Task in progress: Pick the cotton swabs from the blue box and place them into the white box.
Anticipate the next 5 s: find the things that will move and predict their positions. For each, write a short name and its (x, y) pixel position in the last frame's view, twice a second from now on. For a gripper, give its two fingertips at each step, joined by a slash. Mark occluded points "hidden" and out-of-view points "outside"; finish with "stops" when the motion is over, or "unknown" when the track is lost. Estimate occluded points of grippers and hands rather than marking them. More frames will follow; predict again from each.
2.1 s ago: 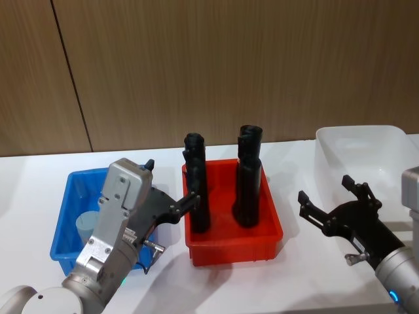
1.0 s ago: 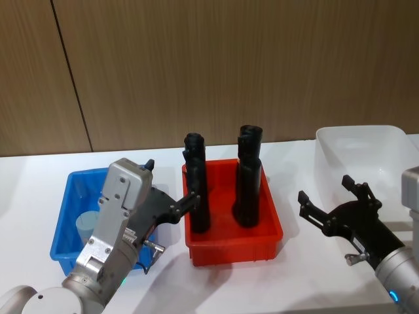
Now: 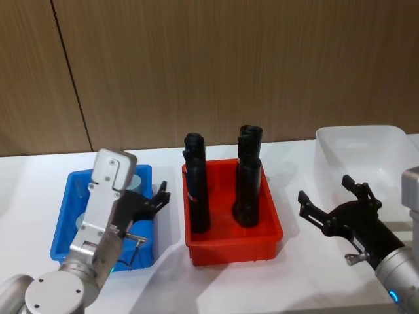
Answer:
clear jar with blue lid: (93, 234) (93, 234) (93, 234) (93, 234) (93, 234) (93, 234) (93, 234) (93, 231) (98, 212) (116, 179) (150, 155)
robot's left gripper: (118, 176)/(161, 189) (89, 190)/(132, 194) (72, 203)/(114, 204) (67, 215)/(108, 215) (67, 218)/(108, 220) (68, 220)/(108, 222) (70, 222)/(107, 224) (76, 222)/(102, 223) (79, 202)/(106, 204) (99, 163)/(126, 169) (135, 135)/(161, 146)

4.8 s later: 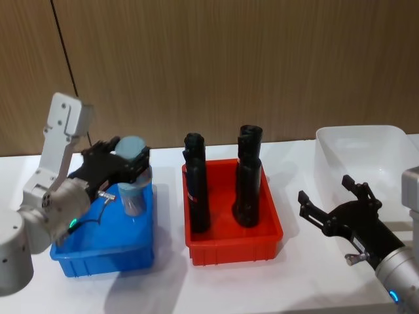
clear jar with blue lid: (134, 162) (175, 145) (220, 139) (255, 136) (267, 135) (269, 135) (271, 135) stops
robot's left gripper: (119, 145)/(145, 154) (162, 125)/(186, 138) (210, 116)/(232, 132) (245, 112)/(264, 128) (256, 110)/(275, 127) (260, 110)/(278, 127) stops
robot's right gripper: (301, 193)/(343, 178) (301, 193)/(343, 178) (301, 193)/(343, 178) (301, 193)/(343, 178) (298, 194)/(340, 177) (285, 191)/(326, 168) (278, 178)/(317, 153) (270, 171)/(308, 145) (261, 169)/(298, 141) (260, 160)/(293, 135) (262, 153)/(285, 135)

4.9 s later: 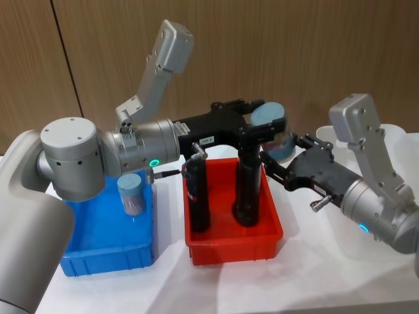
clear jar with blue lid: (273, 133) (277, 135) (280, 136) (283, 138) (321, 142) (348, 148) (366, 164) (371, 187) stops
robot's left gripper: (261, 110)/(279, 126) (257, 107)/(283, 130) (256, 106)/(283, 131) (256, 106)/(284, 131) (256, 106)/(284, 131) (256, 106)/(284, 131) (256, 106)/(284, 131) (256, 106)/(284, 131) (256, 106)/(284, 131) (256, 106)/(283, 131) (239, 117)/(269, 142)
robot's right gripper: (262, 153)/(286, 135) (261, 150)/(284, 133) (260, 151)/(283, 133) (273, 158)/(296, 143) (308, 160)/(332, 149) (341, 159)/(365, 151) (354, 167)/(381, 159) (354, 166)/(391, 156) (360, 153)/(399, 143) (365, 145)/(406, 135) (347, 158)/(388, 147)

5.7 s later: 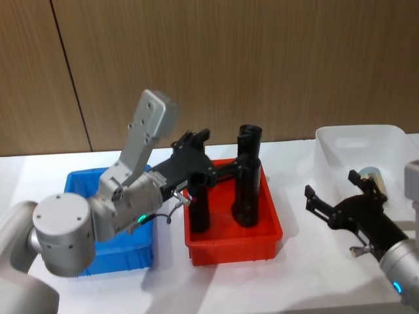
robot's left gripper: (207, 137)/(241, 161) (183, 149)/(221, 172) (160, 162)/(201, 183) (151, 167)/(194, 186) stops
robot's right gripper: (307, 188)/(349, 173) (301, 193)/(343, 178) (301, 193)/(343, 178) (301, 193)/(343, 178) (299, 192)/(341, 176) (286, 185)/(324, 168) (271, 178)/(304, 160) (256, 177)/(286, 158) (245, 175)/(273, 156) (244, 172)/(271, 154) (239, 170)/(266, 152)

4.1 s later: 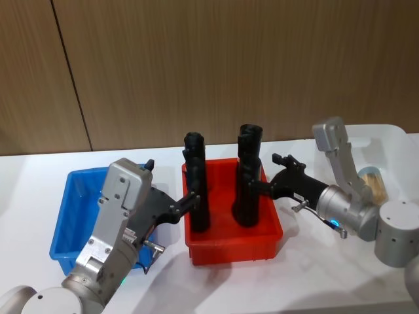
black trash bag roll: (247, 193) (248, 192) (249, 191) (250, 188) (254, 177) (272, 148) (311, 130) (351, 112) (382, 132) (393, 176) (394, 191)
robot's right gripper: (245, 175)/(272, 156) (243, 172)/(270, 154) (239, 169)/(264, 152) (240, 163)/(253, 154) (244, 150)/(255, 143) (261, 113)/(272, 107) (298, 82)/(311, 76) (345, 74)/(360, 69) (383, 86)/(398, 82) (388, 95)/outside (386, 94)/outside

